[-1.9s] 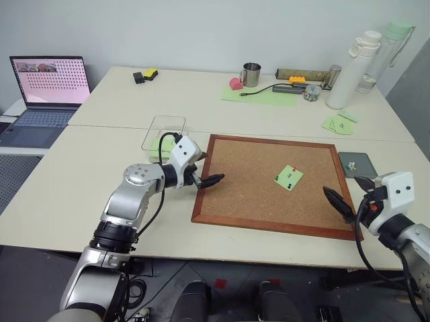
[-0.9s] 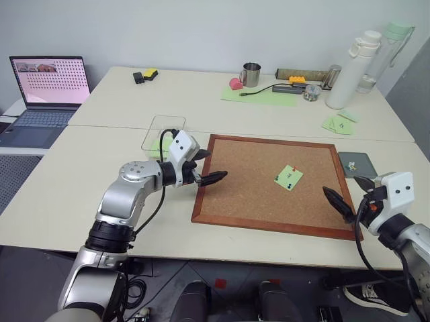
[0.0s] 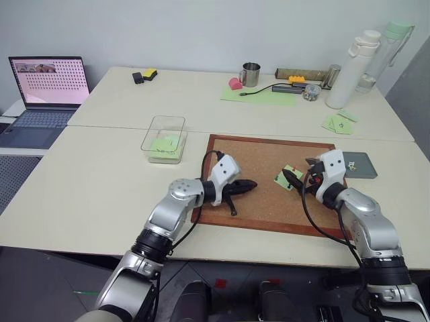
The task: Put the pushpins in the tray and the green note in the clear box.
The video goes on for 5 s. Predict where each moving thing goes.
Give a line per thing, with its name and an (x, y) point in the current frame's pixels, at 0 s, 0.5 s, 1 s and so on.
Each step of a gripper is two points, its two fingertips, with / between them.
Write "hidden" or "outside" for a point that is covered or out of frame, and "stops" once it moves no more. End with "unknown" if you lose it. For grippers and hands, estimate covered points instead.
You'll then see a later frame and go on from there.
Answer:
red pushpin: (294, 169) (296, 169) hidden hidden hidden hidden hidden hidden (353, 165) stops
left gripper: (257, 184)/(255, 182) (256, 191)/(254, 189) (256, 191)/(254, 189) (256, 191)/(254, 189) (256, 191)/(254, 189) (255, 191)/(253, 189) (254, 191)/(252, 189) (253, 192)/(251, 190) stops
right gripper: (282, 169)/(306, 159) (277, 169)/(299, 162) (284, 169)/(299, 164) (298, 166)/(307, 163) (321, 162)/(328, 159) (344, 157)/(348, 155) (348, 159)/(354, 156) (332, 158)/(340, 152) (290, 180)/(301, 172) (281, 186)/(286, 182) (284, 184)/(286, 182)

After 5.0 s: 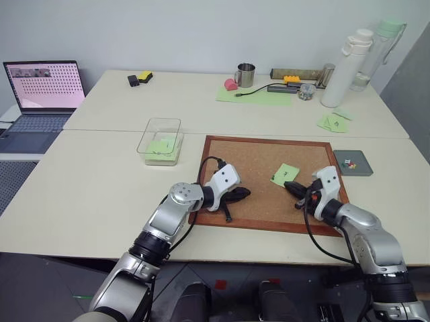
green note: (285, 176) (286, 176) (284, 175) (282, 174) (282, 174) (282, 174) (282, 172) (287, 158) (274, 162) (261, 169) (259, 167)
left gripper: (251, 193)/(249, 191) (252, 193)/(250, 191) (250, 193)/(248, 191) (248, 191)/(246, 189) (247, 191)/(245, 188) (245, 189)/(243, 187) (245, 184)/(244, 181) (247, 159)/(249, 156) (269, 174)/(271, 170) (273, 168)/(274, 166) (270, 168)/(270, 166)
right gripper: (284, 184)/(286, 182) (342, 149)/(344, 147) (349, 155)/(353, 153) (297, 164)/(307, 161) (269, 173)/(278, 168) (263, 176)/(270, 172) (266, 175)/(268, 172) (270, 172)/(271, 169) (258, 181)/(259, 178) (247, 192)/(247, 188) (248, 186)/(249, 182)

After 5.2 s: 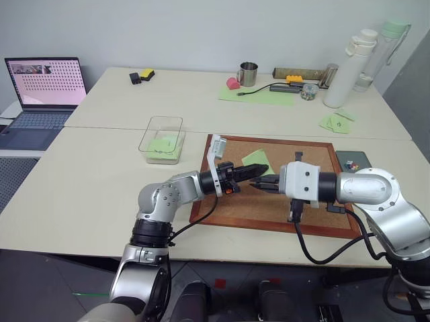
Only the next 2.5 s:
green note: (259, 166) (261, 161) (285, 163) (267, 164) (222, 155) (178, 145)
left gripper: (268, 168)/(269, 166) (270, 160)/(271, 158) (296, 165)/(295, 163) (275, 166)/(273, 164) (227, 146)/(222, 143) (180, 125)/(170, 123)
right gripper: (249, 184)/(250, 180) (284, 152)/(286, 149) (355, 153)/(363, 147) (341, 153)/(362, 147) (310, 160)/(330, 149) (279, 167)/(297, 152)

